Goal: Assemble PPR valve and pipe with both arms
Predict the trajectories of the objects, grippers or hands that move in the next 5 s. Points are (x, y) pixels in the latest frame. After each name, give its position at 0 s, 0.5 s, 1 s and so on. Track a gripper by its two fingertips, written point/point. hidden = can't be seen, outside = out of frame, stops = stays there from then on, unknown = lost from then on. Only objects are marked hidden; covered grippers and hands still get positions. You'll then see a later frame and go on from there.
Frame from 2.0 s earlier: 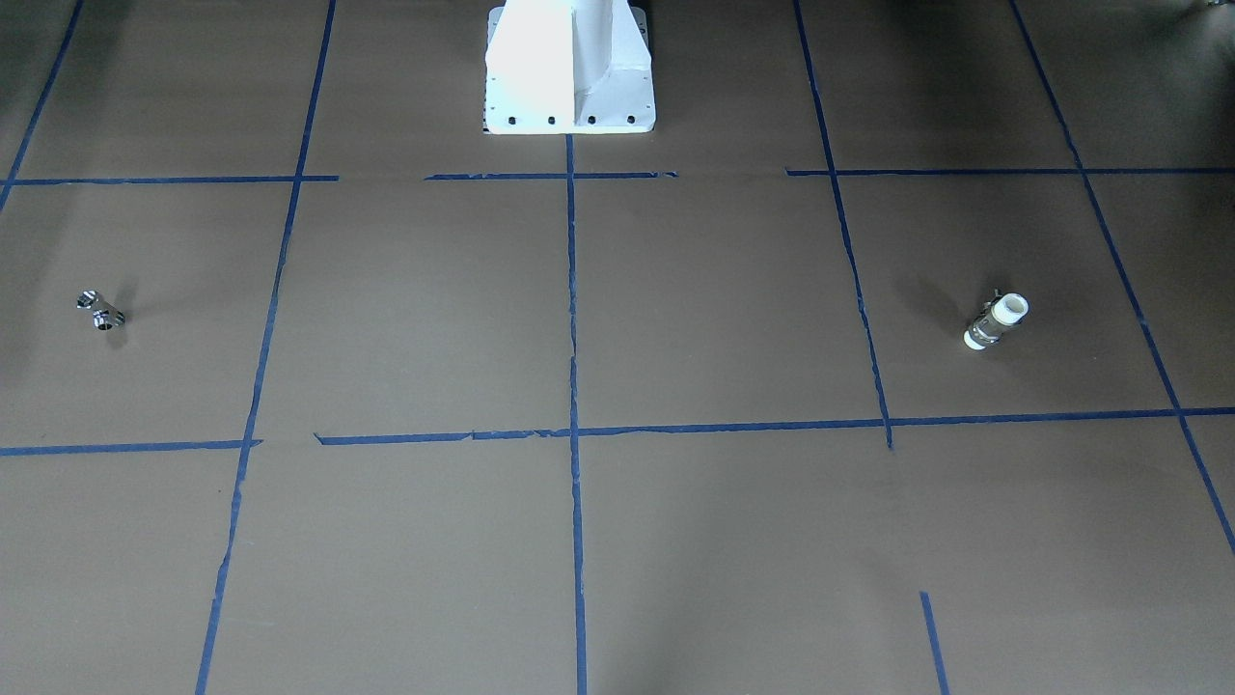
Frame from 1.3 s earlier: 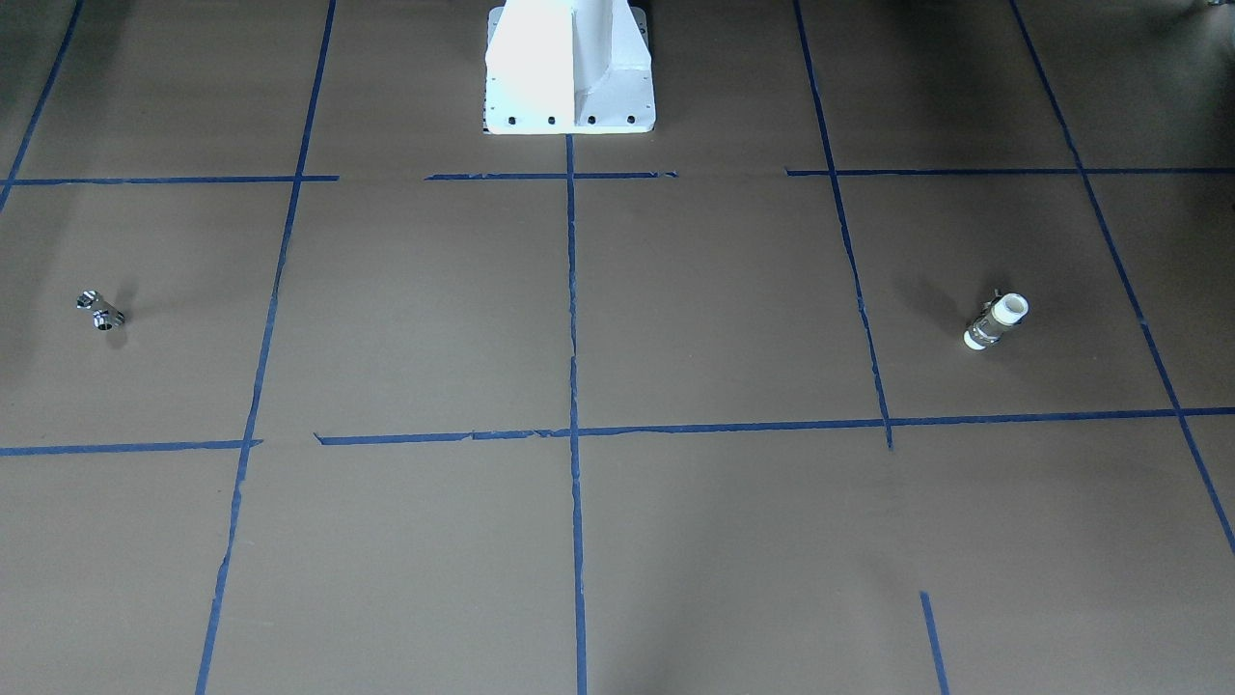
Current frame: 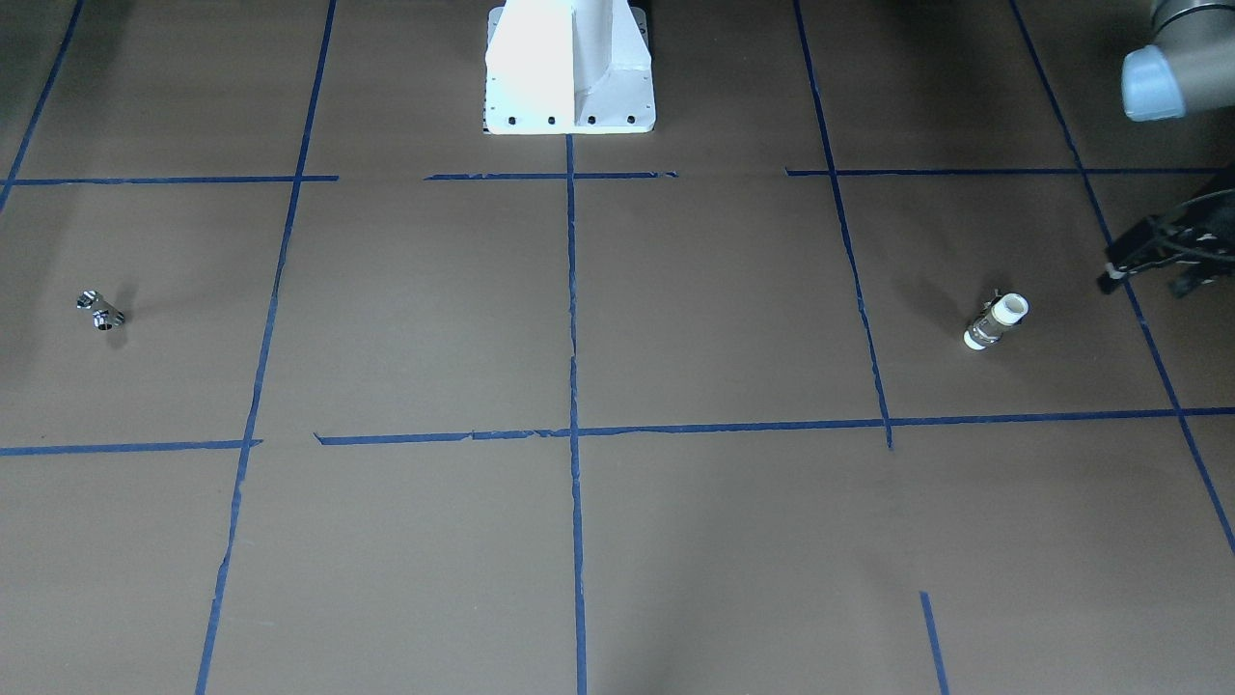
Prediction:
white PPR valve: (996, 320) (996, 320) (996, 320) (996, 320) (991, 320) (976, 319) (961, 317) (869, 311) (731, 301) (592, 292) (581, 290)
robot's left gripper: (1182, 295)/(1112, 290) (1064, 298)/(1000, 298) (1043, 304)/(979, 304) (1051, 311)/(986, 312) (1045, 311)/(981, 312) (1019, 315)/(993, 316) (1002, 308)/(975, 309) (860, 290)/(831, 292) (664, 287)/(636, 290) (598, 281)/(572, 283) (592, 279)/(565, 281)

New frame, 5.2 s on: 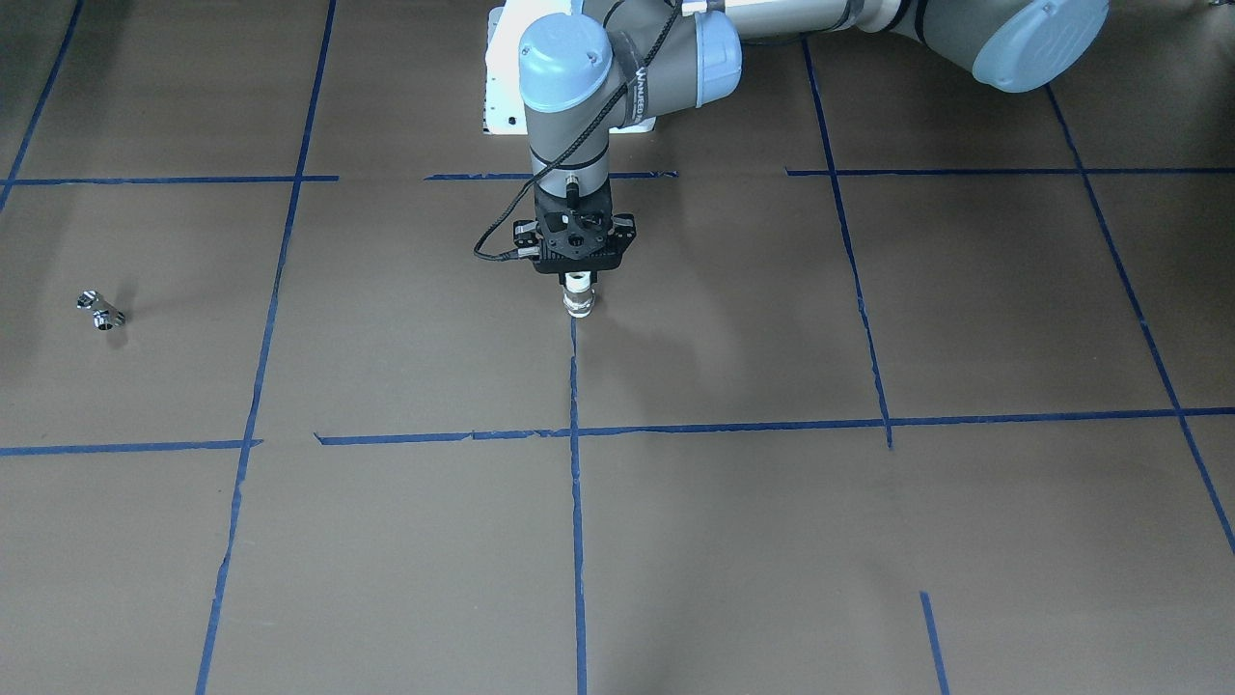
robot's left gripper: (592, 279)/(565, 280) (592, 280)/(565, 282) (599, 280)/(557, 282) (617, 269)/(547, 269) (774, 278)/(701, 267) (1070, 292)/(991, 270) outside/(1230, 224) outside stops
robot's right gripper: outside outside outside outside outside outside outside outside (104, 303)/(30, 331) (132, 299)/(64, 328) (123, 307)/(87, 323)

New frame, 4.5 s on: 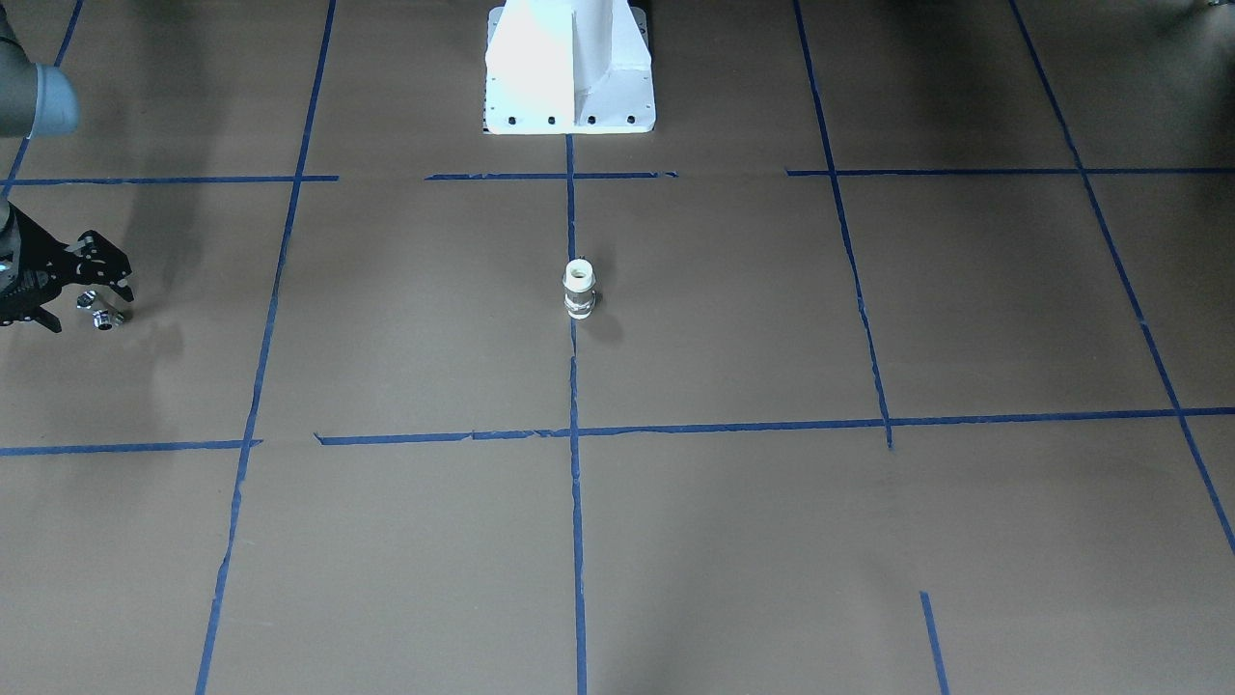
chrome pipe fitting: (100, 311) (102, 311) (125, 312) (159, 315) (213, 312) (309, 298) (394, 282) (454, 262) (511, 247) (564, 247) (584, 246)
robot's right gripper: (131, 299)/(65, 328) (122, 307)/(88, 322) (126, 308)/(106, 317) (167, 314)/(145, 324) (220, 316)/(199, 327) (326, 303)/(305, 315) (409, 285)/(389, 299) (465, 266)/(445, 279) (528, 242)/(510, 255) (589, 247)/(570, 259) (608, 254)/(587, 262)

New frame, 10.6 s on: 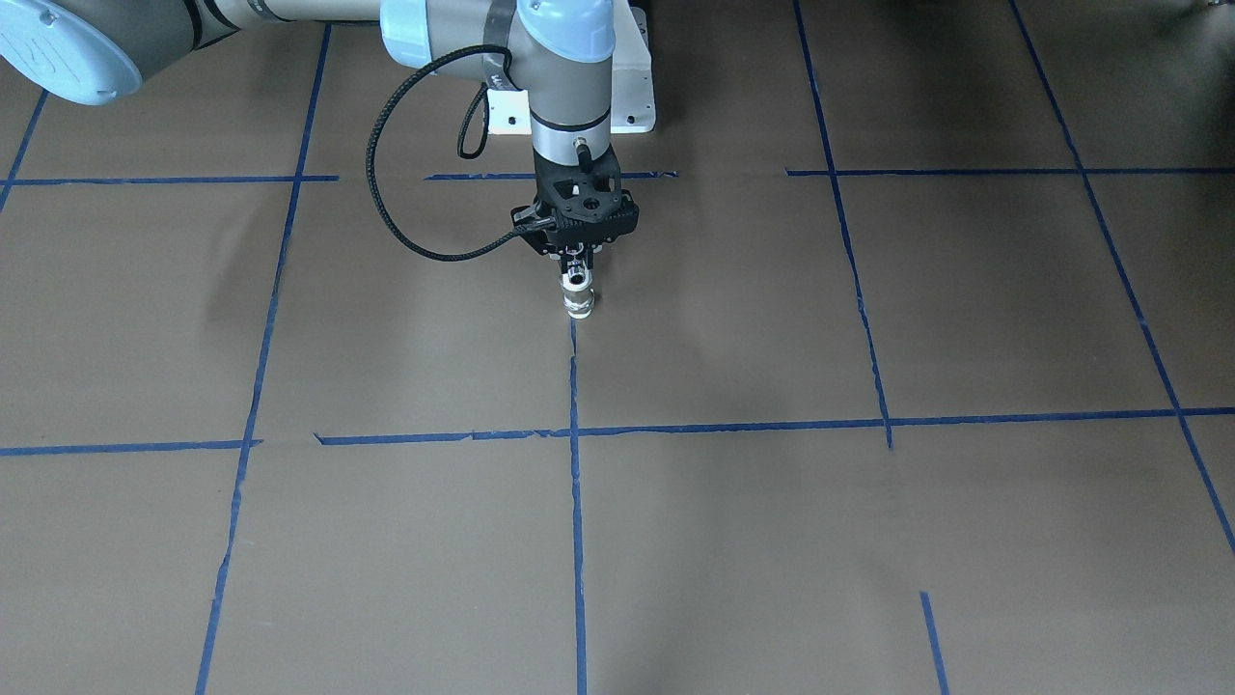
robot's right gripper: (590, 270)/(570, 274) (591, 270)/(568, 274) (596, 267)/(564, 273) (619, 255)/(547, 270) (577, 284)/(498, 301) (368, 366)/(278, 392) (113, 374)/(18, 410) outside outside outside outside

